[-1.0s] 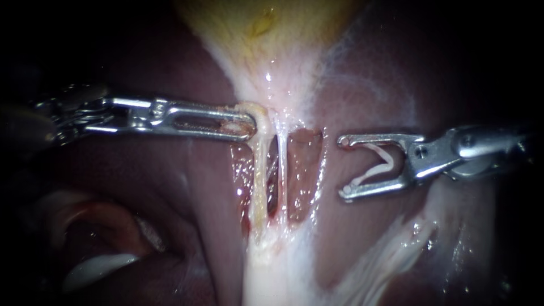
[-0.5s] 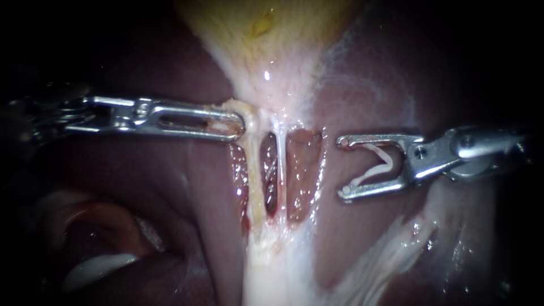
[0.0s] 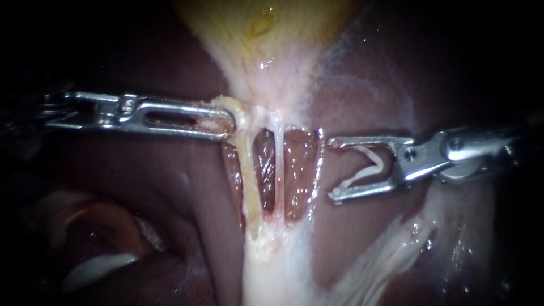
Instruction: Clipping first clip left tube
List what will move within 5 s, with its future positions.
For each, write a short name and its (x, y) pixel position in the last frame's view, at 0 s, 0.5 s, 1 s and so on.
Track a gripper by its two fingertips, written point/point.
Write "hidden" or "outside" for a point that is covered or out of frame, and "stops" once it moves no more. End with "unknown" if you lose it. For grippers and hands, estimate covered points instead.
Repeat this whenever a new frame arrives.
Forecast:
white surgical clip: (361, 167) (320, 179) (284, 190) (261, 202) (254, 209) (261, 205) (260, 204) (258, 203) (252, 210) (241, 221) (238, 223)
yellowish tissue tube: (247, 173) (247, 173) (245, 172) (235, 170) (229, 171) (235, 170) (240, 170) (245, 169) (246, 171) stops
right gripper: (328, 143)/(330, 197) (288, 156)/(287, 210) (257, 168)/(253, 218) (237, 182)/(230, 227) (232, 190)/(222, 231) (239, 187)/(230, 228) (236, 185)/(229, 227) (233, 183)/(228, 226) (225, 191)/(222, 234) (213, 211)/(211, 239) (210, 223)/(208, 231)

